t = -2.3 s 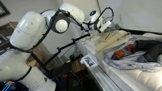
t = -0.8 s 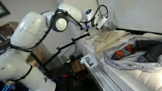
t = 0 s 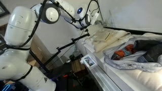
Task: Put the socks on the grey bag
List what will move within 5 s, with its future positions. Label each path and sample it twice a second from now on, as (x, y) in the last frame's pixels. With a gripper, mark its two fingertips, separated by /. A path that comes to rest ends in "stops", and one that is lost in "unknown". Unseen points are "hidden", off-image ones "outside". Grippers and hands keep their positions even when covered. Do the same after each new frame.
grey speckled socks: (102, 23) (105, 22) (106, 21) (105, 23) (105, 24) (107, 24) (112, 22) (117, 18) (121, 18) (123, 19) (124, 20)
gripper: (96, 21)/(95, 22) (98, 20)/(98, 21) (101, 19)/(101, 20) (99, 21)/(98, 22) (99, 21)/(98, 22) (100, 21)/(99, 22) (105, 18)/(104, 19) (112, 11)/(111, 12) (121, 6)/(120, 7) (124, 7)/(122, 8) (123, 9)/(122, 10)

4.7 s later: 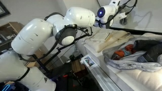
grey speckled socks: (123, 19) (125, 21) (126, 21) (125, 22) (125, 22) (125, 22) (125, 23) (125, 26) (125, 30) (121, 31) (116, 30)
gripper: (123, 7)/(122, 8) (123, 10)/(122, 10) (122, 10)/(121, 11) (121, 11)/(119, 12) (120, 11)/(119, 12) (120, 11)/(119, 12) (120, 11)/(119, 12) (123, 13)/(122, 14) (124, 18)/(123, 19) (115, 23)/(114, 24) (112, 23)/(110, 24)

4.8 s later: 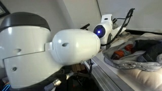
grey speckled socks: (117, 30) (116, 30) (115, 30) (118, 30) (127, 32) (149, 35) (151, 34) (148, 34) (147, 34) (147, 34) (146, 34)
gripper: (113, 24)/(111, 25) (112, 23)/(110, 25) (111, 23)/(110, 24) (111, 23)/(110, 24) (123, 26)/(122, 27) (151, 32)/(148, 33) (155, 31)/(152, 32) (149, 32)/(146, 33) (149, 32)/(146, 33) (149, 32)/(146, 33) (154, 33)/(151, 34)

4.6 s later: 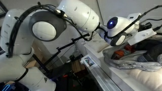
grey speckled socks: (147, 34) (145, 34) (143, 35) (140, 35) (131, 35) (125, 34) (124, 34) (124, 34) (116, 33) (116, 35) (125, 34)
gripper: (149, 32)/(146, 33) (155, 34)/(153, 35) (149, 35)/(146, 37) (136, 36)/(134, 37) (123, 37)/(122, 38) (122, 28)/(120, 29) (122, 28)/(120, 29) (121, 28)/(119, 29) (111, 25)/(109, 26) (112, 26)/(110, 27) (120, 25)/(119, 25)

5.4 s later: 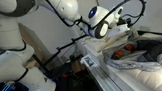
grey speckled socks: (132, 34) (133, 35) (134, 35) (133, 37) (133, 39) (133, 41) (133, 41) (134, 41) (134, 41) (135, 41) (136, 41)
gripper: (129, 27)/(127, 28) (130, 30)/(129, 31) (131, 30)/(129, 31) (135, 35)/(133, 36) (129, 39)/(127, 40) (128, 41)/(126, 42) (129, 41)/(127, 42) (130, 44)/(129, 44) (130, 44)/(128, 45) (130, 43)/(128, 44) (130, 42)/(129, 43)

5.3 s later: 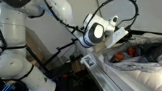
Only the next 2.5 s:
grey speckled socks: (137, 41) (136, 41) (133, 42) (132, 43) stops
gripper: (132, 40)/(131, 41) (131, 40)/(130, 41) (126, 40)/(124, 41) (124, 40)/(121, 43) (124, 38)/(116, 45) (119, 20)/(112, 30)

